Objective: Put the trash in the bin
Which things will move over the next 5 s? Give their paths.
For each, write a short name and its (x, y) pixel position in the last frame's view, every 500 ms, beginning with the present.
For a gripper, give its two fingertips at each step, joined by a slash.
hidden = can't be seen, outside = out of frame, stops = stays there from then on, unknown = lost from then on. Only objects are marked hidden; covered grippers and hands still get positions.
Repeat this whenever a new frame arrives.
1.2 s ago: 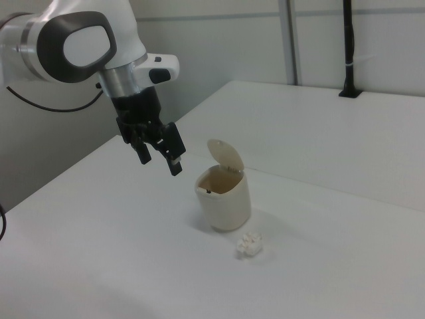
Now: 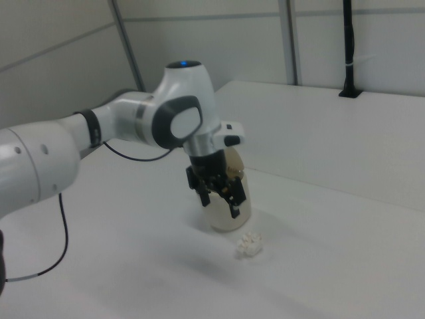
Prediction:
crumpled white paper ball: (250, 245) (249, 245) (249, 245) (249, 245) (250, 222) (226, 194) hidden hidden hidden hidden hidden
gripper: (236, 216)/(209, 205) (257, 239)/(231, 228) (263, 244)/(237, 233) (261, 250)/(243, 243) (262, 235)/(248, 228) (237, 193)/(222, 188) (222, 175)/(207, 171) (227, 175)/(201, 168) (218, 178)/(191, 172) (190, 182)/(160, 176) (174, 187)/(142, 182)

